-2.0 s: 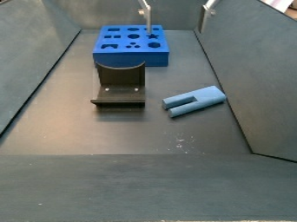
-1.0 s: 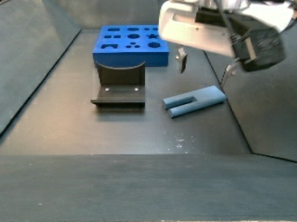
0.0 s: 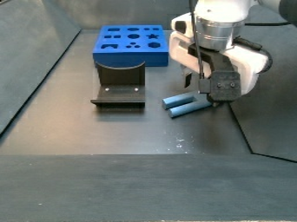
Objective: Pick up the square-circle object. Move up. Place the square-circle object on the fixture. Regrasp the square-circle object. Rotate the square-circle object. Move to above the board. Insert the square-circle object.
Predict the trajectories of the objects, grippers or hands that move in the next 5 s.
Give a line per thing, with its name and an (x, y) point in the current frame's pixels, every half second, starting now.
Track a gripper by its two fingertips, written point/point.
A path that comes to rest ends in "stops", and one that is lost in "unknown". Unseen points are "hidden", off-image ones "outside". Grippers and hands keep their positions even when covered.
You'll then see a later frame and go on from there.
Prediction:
light blue two-pronged square-circle peg: (195, 101) (195, 101) (195, 101) (194, 99) (194, 97) (194, 92) (193, 83) (195, 65) (192, 51) (177, 47) (163, 43)
gripper: (188, 87)/(214, 103) (190, 89)/(214, 105) (177, 94)/(199, 113) (179, 99)/(189, 108) (178, 97)/(188, 106) (176, 96)/(186, 104) (178, 82)/(189, 90) (180, 66)/(192, 74) (184, 43)/(197, 50) (175, 37)/(190, 43) (155, 42)/(171, 47)

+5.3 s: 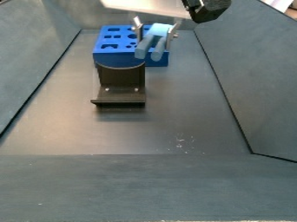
light blue two-pronged square-circle peg: (154, 40) (136, 27) (121, 16) (119, 17) (120, 32) (120, 57) (121, 70) stops
gripper: (145, 45)/(161, 48) (131, 43)/(148, 45) (110, 23)/(128, 25) (110, 20)/(128, 21) (112, 37)/(129, 37) (113, 67)/(128, 67) (103, 74)/(135, 74) (98, 51)/(134, 51) (104, 39)/(142, 38) (126, 38)/(164, 38) (149, 46)/(184, 48)

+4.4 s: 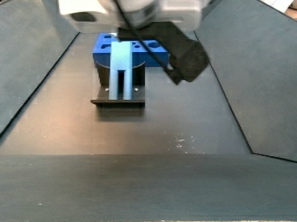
gripper: (121, 39)/(159, 38) (146, 43)/(182, 44) (152, 46)/(182, 51) (155, 48)/(180, 54) (157, 50)/(176, 53) (159, 53)/(171, 50) (164, 56)/(167, 44) (167, 57)/(167, 44) (166, 58)/(169, 44) (158, 57)/(160, 43) (148, 57)/(149, 43)

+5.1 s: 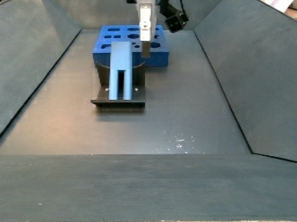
gripper: (147, 57)/(146, 43) (140, 57)/(138, 44) (135, 57)/(132, 44) (131, 57)/(127, 44) (128, 57)/(124, 44) (127, 57)/(122, 44) (127, 57)/(122, 44) (127, 57)/(122, 44) (127, 57)/(122, 44) (127, 57)/(122, 44) (126, 55)/(123, 47)

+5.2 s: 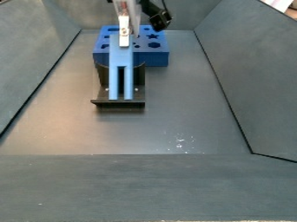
light blue two-pronged square-circle peg: (121, 66) (138, 52) (161, 28) (172, 23) (178, 24) (183, 25) (186, 25) (186, 25) (188, 25) stops
gripper: (128, 52)/(126, 46) (143, 38)/(143, 29) (164, 16)/(167, 3) outside (189, 1)/outside outside outside outside outside outside outside

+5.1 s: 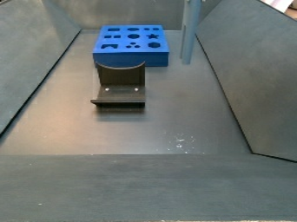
light blue two-pronged square-circle peg: (190, 25) (188, 39) (186, 53) (184, 63) stops
gripper: outside (198, 30)/(180, 30) (194, 48)/(177, 49) (193, 49)/(177, 49) (200, 49)/(171, 49) (207, 30)/(169, 29) (209, 20)/(172, 21) (205, 18)/(175, 24) (199, 16)/(182, 26) (193, 16)/(188, 27) (187, 15)/(196, 28)

